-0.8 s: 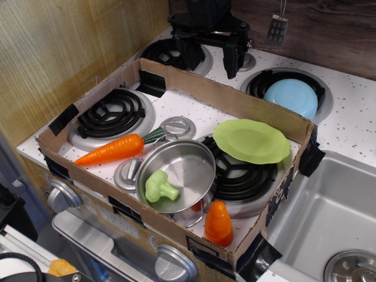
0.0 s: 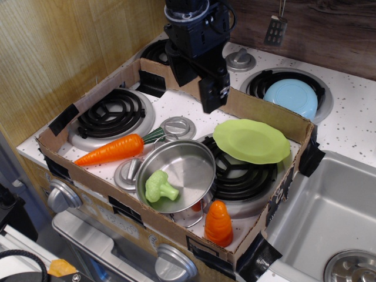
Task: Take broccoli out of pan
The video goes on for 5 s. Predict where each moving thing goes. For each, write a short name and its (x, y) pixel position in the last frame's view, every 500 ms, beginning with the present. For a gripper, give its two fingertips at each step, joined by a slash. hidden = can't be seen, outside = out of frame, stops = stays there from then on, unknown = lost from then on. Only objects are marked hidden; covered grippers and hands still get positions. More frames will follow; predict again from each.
green toy broccoli: (160, 187) (160, 187) (160, 187) (160, 187) (160, 187) (158, 192) (156, 188) (165, 125) (179, 96) (184, 86) (163, 98)
black robot gripper: (209, 112)/(183, 85) (166, 158)/(164, 130) (171, 184)/(171, 155) (172, 200)/(174, 171) (168, 208)/(172, 178) (161, 212)/(167, 185) (160, 204)/(163, 190) (171, 136)/(172, 124) (180, 109)/(183, 99) (184, 103)/(187, 93) (183, 105)/(190, 84)

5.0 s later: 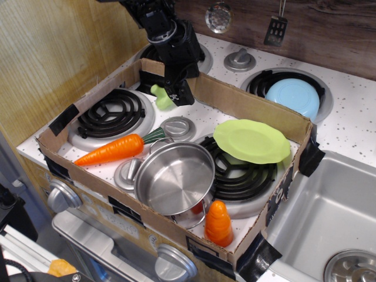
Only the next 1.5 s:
black robot gripper: (183, 105)/(190, 84) (189, 77)/(194, 54) stops

